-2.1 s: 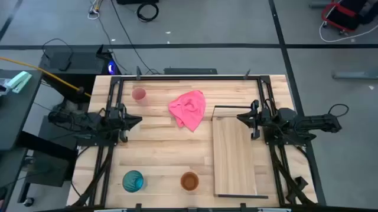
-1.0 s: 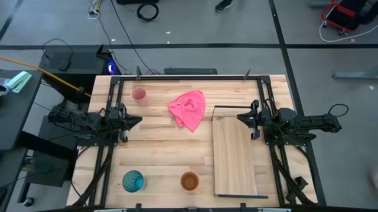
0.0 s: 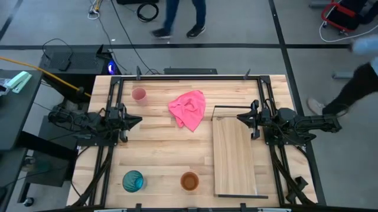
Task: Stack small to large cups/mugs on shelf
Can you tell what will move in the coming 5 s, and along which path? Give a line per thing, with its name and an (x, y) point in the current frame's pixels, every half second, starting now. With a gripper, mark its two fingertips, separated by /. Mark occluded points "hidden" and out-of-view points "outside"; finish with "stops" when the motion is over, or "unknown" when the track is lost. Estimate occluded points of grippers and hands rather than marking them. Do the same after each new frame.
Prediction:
robot's left gripper: (142, 118)/(142, 119) (140, 115)/(140, 116) (134, 110)/(134, 110) (132, 108)/(132, 108) (132, 107)/(132, 108) (132, 108)/(132, 108) (134, 109)/(133, 109) (135, 110)/(134, 110) (136, 110)/(135, 111) (137, 111)/(136, 112) (138, 113)/(138, 114)
robot's right gripper: (237, 117)/(237, 115) (243, 111)/(243, 109) (272, 91)/(271, 90) (273, 71)/(272, 70) (230, 53)/(231, 52) (195, 57)/(196, 57) (183, 83)/(185, 82) (185, 101)/(187, 98) (187, 135)/(187, 131) (195, 164)/(195, 159) (195, 175)/(195, 170)

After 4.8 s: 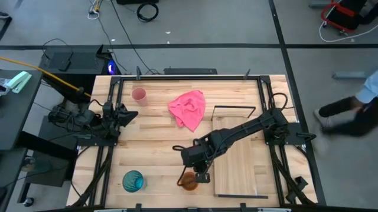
brown cup: (190, 181) (190, 181) (190, 181) (190, 180) (191, 175) (187, 140) (211, 79) (220, 87) (229, 95) stops
robot's right gripper: (195, 171)/(195, 166) (193, 177)/(193, 172) (191, 175)/(191, 170) (193, 175)/(193, 171) (191, 169)/(191, 169) (187, 131)/(187, 131) (217, 72)/(217, 72) (244, 78)/(244, 78) (236, 90)/(236, 90) stops

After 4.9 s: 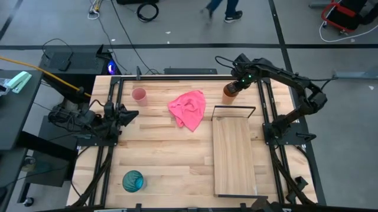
robot's left gripper: (139, 112)/(139, 113) (126, 95)/(127, 96) (116, 84)/(118, 85) (112, 82)/(113, 83) (126, 76)/(127, 76) (127, 80)/(130, 81) (132, 84)/(136, 85) (131, 86)/(136, 87) (132, 93)/(137, 95) (134, 90)/(137, 91) (136, 91)/(137, 91)
robot's right gripper: (234, 90)/(236, 89) (237, 84)/(240, 83) (228, 81)/(228, 79) (217, 91)/(217, 89) (214, 95)/(213, 93) (213, 102)/(213, 99) stops

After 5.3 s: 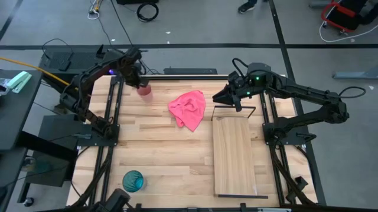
pink cup: (145, 92) (160, 89) (180, 112) (196, 130) (196, 130) (195, 133) stops
robot's left gripper: (139, 88)/(139, 88) (152, 80)/(152, 80) (177, 106)/(177, 106) (193, 122)/(193, 122) (193, 123)/(193, 123) (192, 124)/(192, 124) (193, 124)/(194, 127) (184, 114)/(186, 117) (162, 96)/(164, 99) (151, 81)/(154, 82) (151, 95)/(153, 96)
robot's right gripper: (213, 100)/(213, 98) (216, 105)/(216, 103) (220, 110)/(220, 108) (225, 119)/(226, 115) (228, 120)/(229, 117) (227, 121)/(228, 118) (225, 123)/(226, 119) (216, 122)/(217, 119) (208, 125)/(209, 121) (200, 121)/(201, 117) (199, 125)/(200, 121)

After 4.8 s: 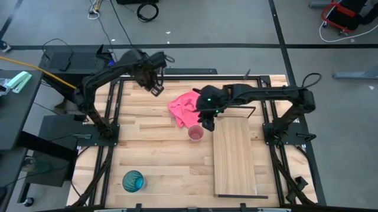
pink cup: (196, 134) (196, 134) (196, 134) (196, 134) (196, 134) (197, 134) (193, 127) (211, 117) (221, 139) (231, 161) (239, 179)
robot's left gripper: (148, 86)/(150, 88) (154, 97)/(156, 98) (157, 96)/(159, 98) (158, 95)/(160, 97) stops
robot's right gripper: (197, 122)/(198, 117) (199, 127)/(199, 123) (197, 129)/(198, 124) (197, 129)/(198, 125) (197, 128)/(198, 126) (197, 127)/(197, 126) (194, 119)/(194, 118) (212, 109)/(212, 109) (242, 137)/(242, 137) (243, 165)/(243, 165) (241, 171)/(241, 171)

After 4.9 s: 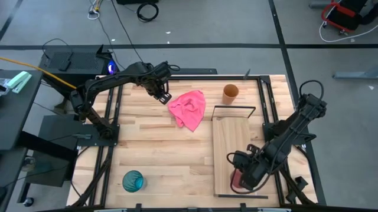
robot's right gripper: (241, 171)/(241, 171) (241, 173)/(241, 173) (240, 174)/(241, 173) (240, 174)/(241, 170) (240, 161)/(241, 158) (243, 111)/(245, 110) (250, 82)/(253, 81) (244, 82)/(247, 81) (238, 87)/(241, 86) (234, 90)/(237, 89) (233, 89)/(236, 88)

